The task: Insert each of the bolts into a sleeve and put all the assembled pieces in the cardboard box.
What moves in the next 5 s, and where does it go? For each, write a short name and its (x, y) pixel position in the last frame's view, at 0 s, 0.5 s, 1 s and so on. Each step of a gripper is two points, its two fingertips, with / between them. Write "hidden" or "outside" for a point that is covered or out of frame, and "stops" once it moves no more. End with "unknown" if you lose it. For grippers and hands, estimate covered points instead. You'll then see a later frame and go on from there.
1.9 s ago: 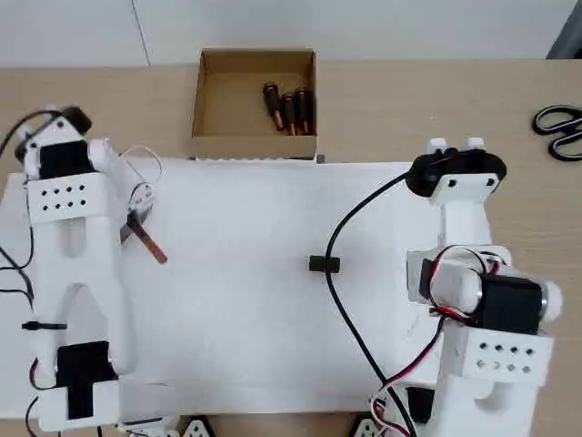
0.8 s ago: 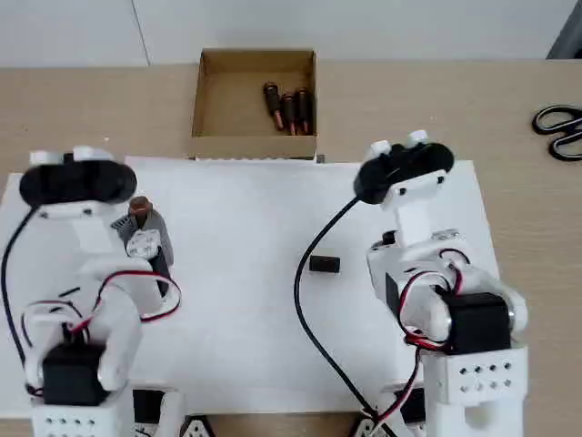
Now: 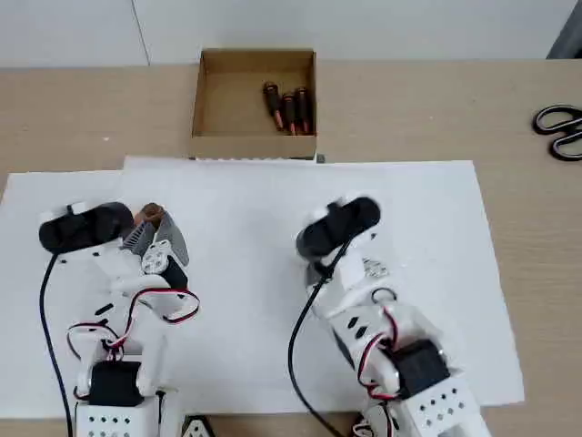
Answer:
copper-coloured bolt: (166, 233) (216, 238) (256, 254) (265, 260) (275, 267) (285, 274) (289, 279) (297, 279) (301, 281) (303, 282) (329, 263)
left gripper: (150, 222)/(166, 213) (195, 225)/(210, 216) (238, 240)/(254, 233) (248, 247)/(263, 240) (259, 255)/(274, 249) (268, 262)/(283, 259) (270, 268)/(284, 269) (277, 268)/(290, 270) (267, 257)/(288, 281) (242, 239)/(255, 250) (203, 238)/(210, 239)
right gripper: (315, 260)/(331, 251) (297, 285)/(312, 274) (287, 293)/(302, 281) (287, 293)/(302, 281) (287, 292)/(302, 280) (289, 291)/(303, 279) (291, 289)/(306, 277) (294, 287)/(309, 275) (297, 287)/(311, 275) (298, 287)/(313, 275) (321, 267)/(337, 257)

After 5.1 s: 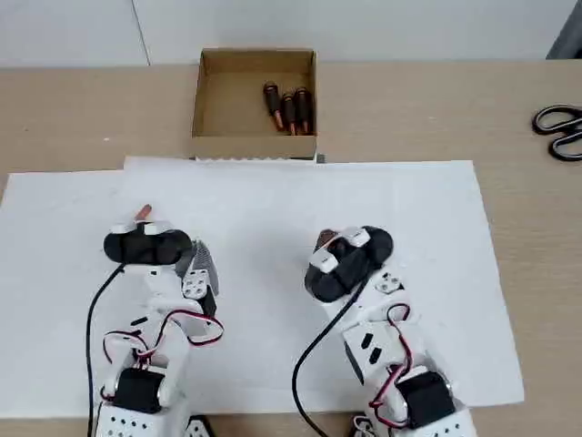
copper-coloured bolt: (338, 257) hidden hidden hidden (246, 117) (225, 121) (216, 122) stops
black sleeve: hidden hidden hidden hidden (246, 115) (225, 119) (216, 121) stops
left gripper: (194, 240)/(201, 241) (190, 246)/(198, 246) (189, 248)/(197, 248) (189, 248)/(197, 248) (189, 248)/(197, 248) (189, 248)/(197, 248) (183, 247)/(191, 247) (172, 247)/(181, 247) (162, 246)/(171, 246) stops
right gripper: (329, 260)/(346, 250) (323, 151)/(339, 142) (296, 104)/(311, 96) (255, 99)/(269, 90) (247, 100)/(284, 72) (265, 110)/(291, 89) (280, 145)/(300, 126) (295, 196)/(311, 174) (309, 248)/(321, 223) (317, 270)/(325, 246) (320, 272)/(325, 251)

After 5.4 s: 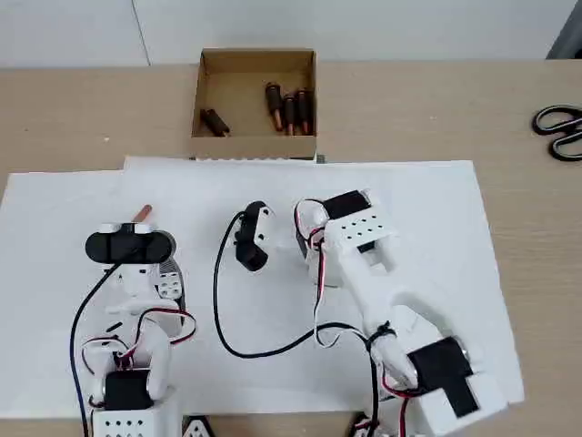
left gripper: (157, 246)/(166, 246) (157, 246)/(166, 246) (157, 246)/(166, 246) (157, 247)/(166, 247) (156, 249)/(165, 249) (144, 242)/(153, 242) (107, 200)/(118, 202) (108, 209)/(125, 214) (109, 217)/(132, 225) (114, 225)/(135, 241) (122, 233)/(134, 245)
right gripper: (323, 274)/(325, 256) (323, 265)/(326, 247) (323, 256)/(328, 239) (347, 254)/(355, 240) (387, 258)/(400, 246) (407, 289)/(423, 280) (440, 286)/(457, 281) (443, 286)/(461, 282) stops

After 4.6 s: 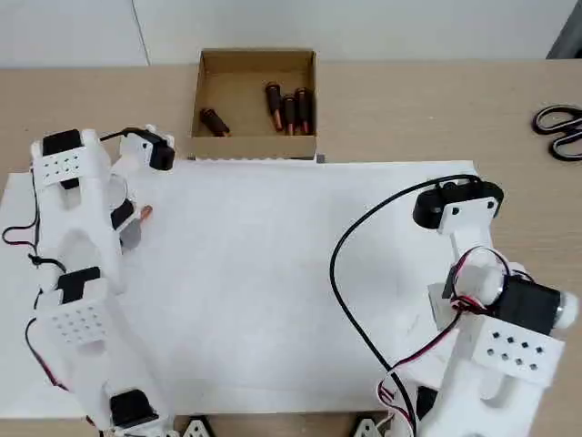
copper-coloured bolt: (129, 229) (135, 232) (138, 203) (140, 208) (143, 211) (147, 209) (152, 218) (156, 225) stops
left gripper: (115, 227)/(135, 244) (124, 234)/(134, 245) (129, 206)/(142, 212) (138, 217)/(149, 212) (146, 221)/(153, 210) (150, 214)/(158, 199) (147, 212)/(173, 184) (142, 209)/(187, 179) (134, 202)/(192, 213) (140, 202)/(175, 221) (147, 201)/(159, 230)

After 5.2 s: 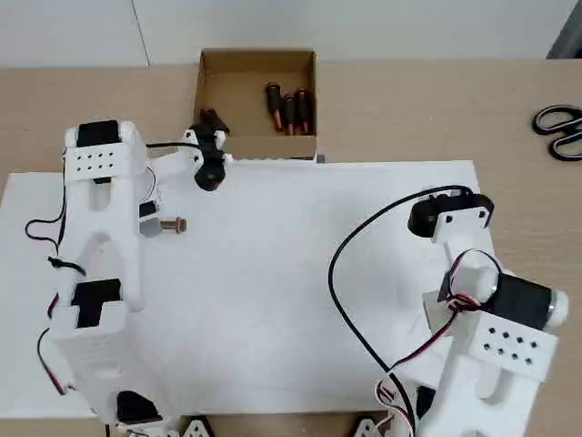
copper-coloured bolt: (156, 225) (157, 224) (158, 223) (159, 220) (166, 212) (172, 203) (174, 199) (169, 203) (198, 234) (237, 246) (252, 256)
left gripper: (149, 201)/(152, 233) (154, 206)/(157, 230) (160, 211)/(163, 228) (164, 213)/(169, 224) (168, 204)/(176, 215) (172, 195)/(182, 206) (170, 191)/(185, 198) (160, 196)/(180, 193) (185, 226)/(203, 218) (220, 235)/(238, 227) (236, 244)/(254, 237)
right gripper: (442, 293)/(459, 290) (442, 293)/(459, 290) (442, 293)/(459, 290) (441, 292)/(458, 288) (437, 286)/(455, 281) (433, 280)/(451, 274) (415, 272)/(432, 266) (376, 264)/(393, 256) (314, 286)/(330, 275) (281, 299)/(295, 286) (273, 301)/(288, 288)

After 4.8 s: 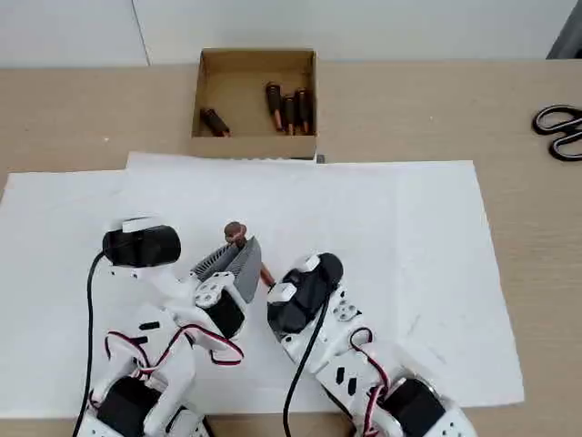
copper-coloured bolt: (252, 256) (253, 256) (256, 257) (263, 264) (272, 274) (279, 281) (282, 285) (285, 288) (286, 290) hidden hidden
left gripper: (236, 244)/(254, 237) (236, 244)/(255, 237) (239, 245)/(258, 238) (246, 253)/(265, 247) (254, 265)/(274, 262) (258, 270)/(279, 271) (255, 263)/(280, 271) (253, 257)/(281, 272) (236, 252)/(262, 268) (198, 248)/(216, 256) (160, 244)/(169, 244)
right gripper: (275, 301)/(289, 289) (271, 300)/(286, 287) (272, 298)/(287, 286) (274, 297)/(288, 284) (274, 296)/(288, 284) (274, 295)/(289, 283) (275, 295)/(290, 284) (277, 296)/(291, 284) (293, 289)/(308, 278) (331, 270)/(348, 262) (370, 252)/(387, 246)

